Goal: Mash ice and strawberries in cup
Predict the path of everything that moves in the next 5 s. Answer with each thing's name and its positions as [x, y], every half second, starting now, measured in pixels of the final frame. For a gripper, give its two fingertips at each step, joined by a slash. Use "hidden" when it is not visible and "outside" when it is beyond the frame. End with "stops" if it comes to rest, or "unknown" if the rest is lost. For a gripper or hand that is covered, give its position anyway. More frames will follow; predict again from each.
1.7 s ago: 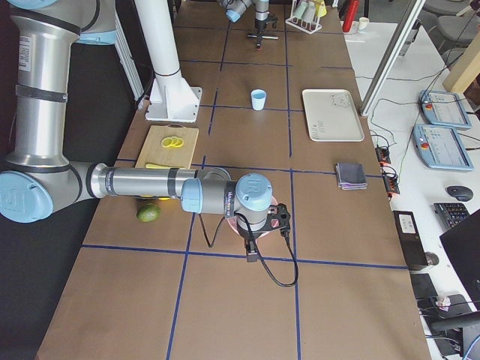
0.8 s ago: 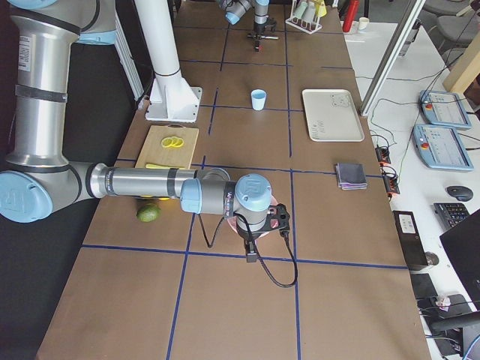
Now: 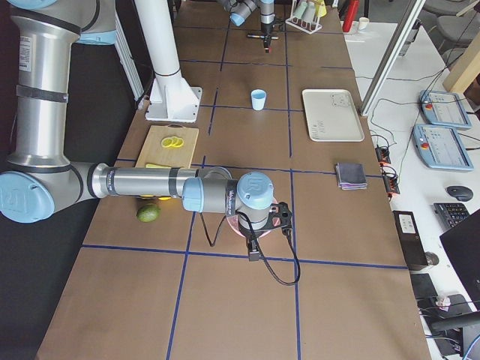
red strawberry: [267, 51] [264, 61] [261, 71] [257, 81] hidden hidden hidden hidden hidden hidden hidden
robot's left gripper: [267, 51]/[266, 54] [278, 58]/[276, 61] [269, 71]/[268, 74] [257, 81]/[257, 84] [254, 87]/[254, 90] [258, 83]/[258, 91] [261, 73]/[259, 83] [269, 42]/[264, 50] [274, 10]/[269, 18] outside/[265, 2] outside/[264, 2]

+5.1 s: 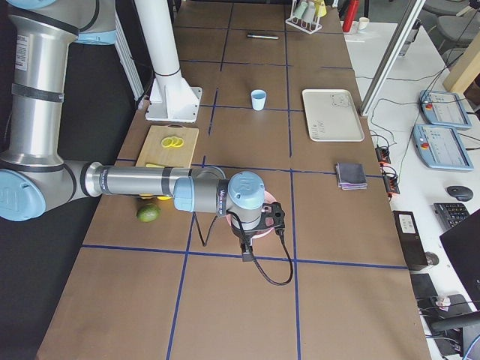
steel muddler with black tip: [263, 36] [263, 36] [263, 36] [263, 36] [267, 36] [279, 34] [291, 32] [300, 33] [294, 44] [284, 57] [275, 67]
robot's left gripper: outside/[266, 5] [270, 22]/[270, 29] [270, 33]/[270, 40] [269, 37]/[269, 42] [268, 39]/[268, 41] [279, 37]/[278, 39] [299, 33]/[297, 35] [312, 29]/[309, 30] [305, 40]/[301, 41] [290, 52]/[285, 53] [280, 60]/[275, 61]

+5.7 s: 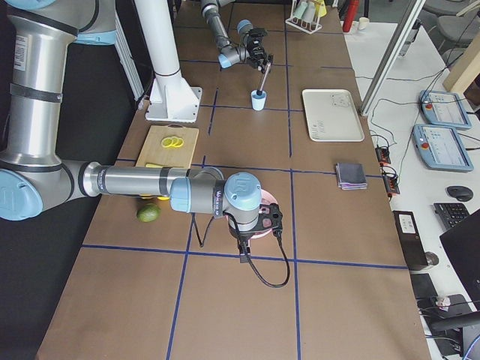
steel muddler with black tip: [264, 79] [263, 82] [269, 78] [275, 67] [278, 55] [277, 43] [275, 32] [273, 24] [268, 25] [262, 25] [261, 28]
robot's left gripper: [269, 73]/[264, 74] [268, 77]/[263, 77] [272, 73]/[267, 74] [282, 62]/[277, 63] [290, 55]/[285, 56] [294, 47]/[290, 49] [290, 35]/[287, 37] [277, 25]/[276, 27] [269, 23]/[269, 26] [268, 27]/[268, 29] [267, 30]/[267, 33]

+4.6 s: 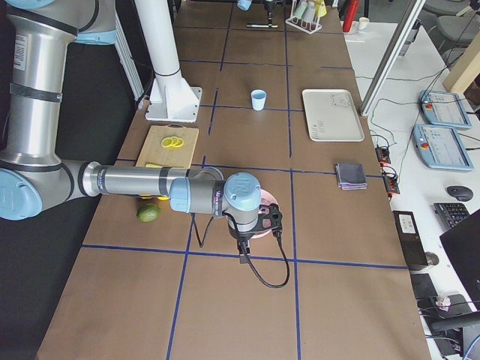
robot's left gripper: [268, 27]/[268, 30] [267, 31]/[266, 33] [267, 28]/[267, 34] [270, 20]/[268, 28] outside/[268, 4] outside stops

